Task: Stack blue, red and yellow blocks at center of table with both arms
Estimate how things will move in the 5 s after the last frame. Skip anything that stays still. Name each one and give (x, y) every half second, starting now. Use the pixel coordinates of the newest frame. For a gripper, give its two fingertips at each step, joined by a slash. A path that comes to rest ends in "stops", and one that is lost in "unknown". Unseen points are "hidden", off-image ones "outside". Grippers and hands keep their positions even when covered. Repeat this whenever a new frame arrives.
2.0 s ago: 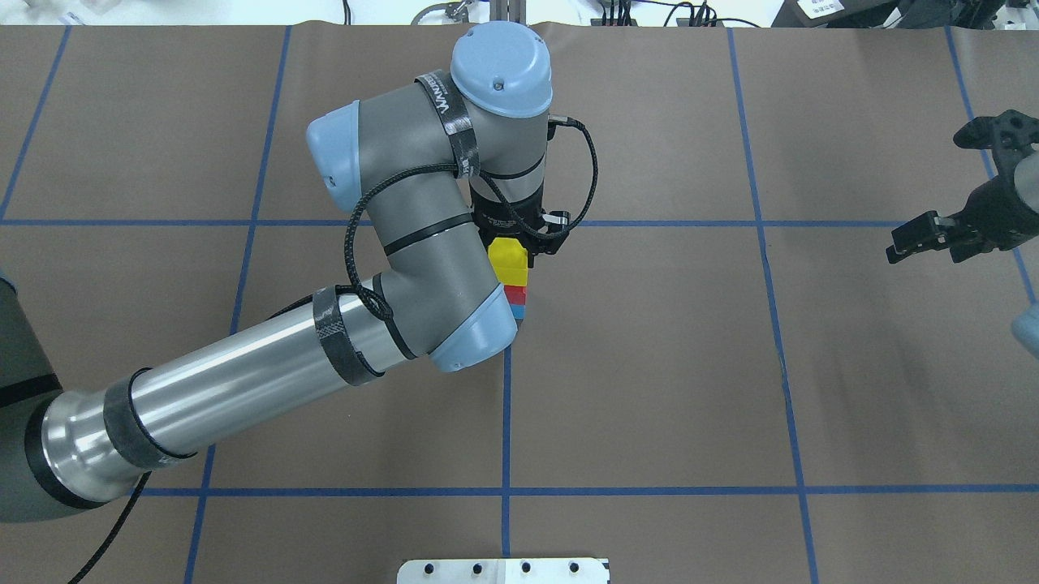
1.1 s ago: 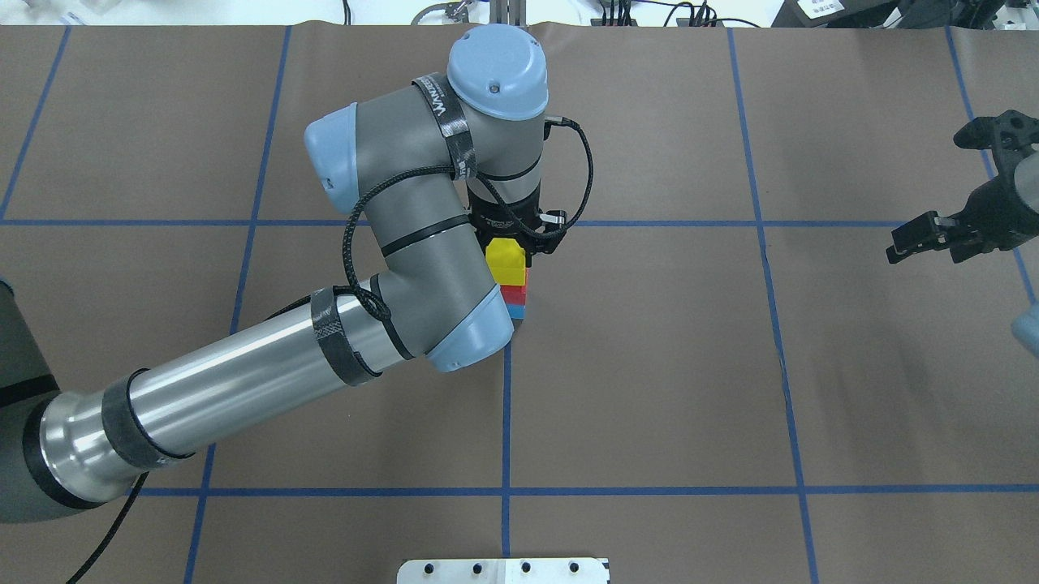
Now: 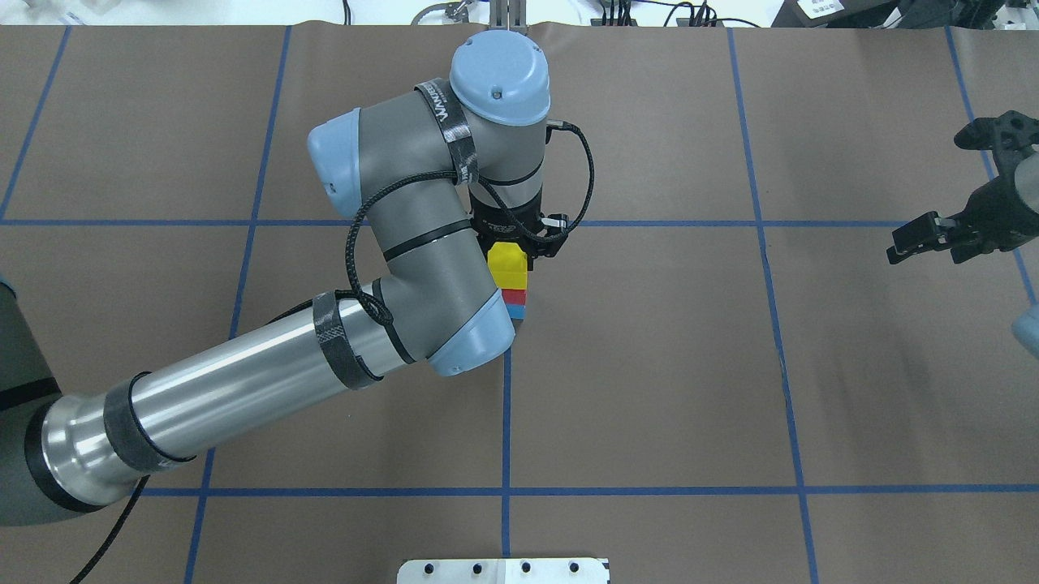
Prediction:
robot's left gripper: (490, 263)/(528, 265) (490, 263)/(528, 265) (490, 262)/(528, 265) (490, 262)/(528, 265) (490, 262)/(528, 265) (490, 262)/(528, 265) (482, 259)/(541, 263) (473, 252)/(540, 257) (331, 245)/(402, 255) (65, 219)/(137, 242) outside
robot's right gripper: (891, 258)/(952, 257) (891, 258)/(952, 257) (891, 258)/(952, 257) (891, 258)/(952, 257) (891, 258)/(951, 257) (891, 258)/(951, 257) (891, 258)/(951, 257) (891, 258)/(951, 257) (905, 253)/(966, 253) (933, 239)/(995, 241) (1006, 223)/outside

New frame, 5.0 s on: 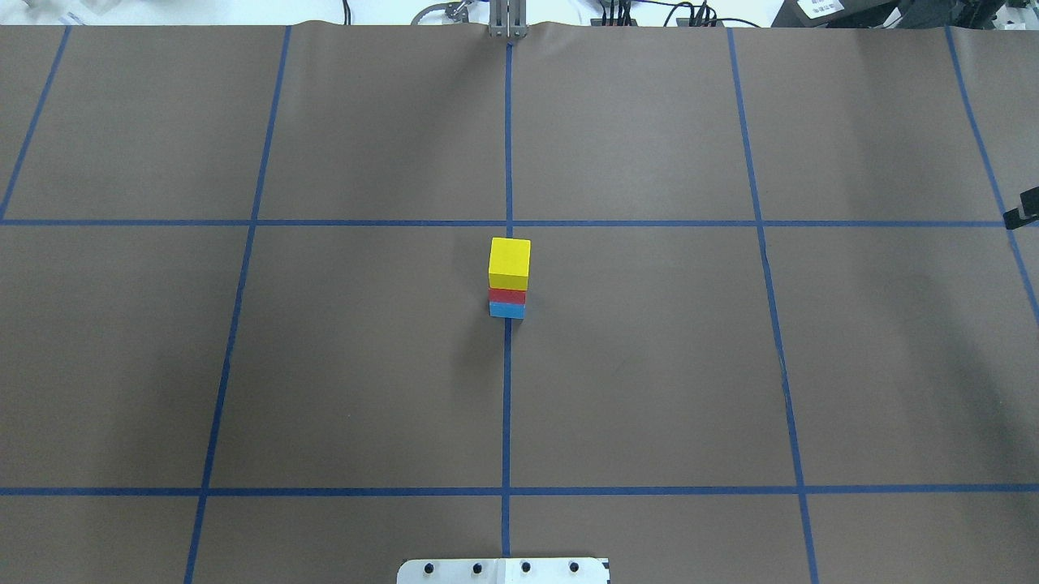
robot's right gripper: (1009, 224)/outside outside (1037, 237)/outside outside outside outside outside stops

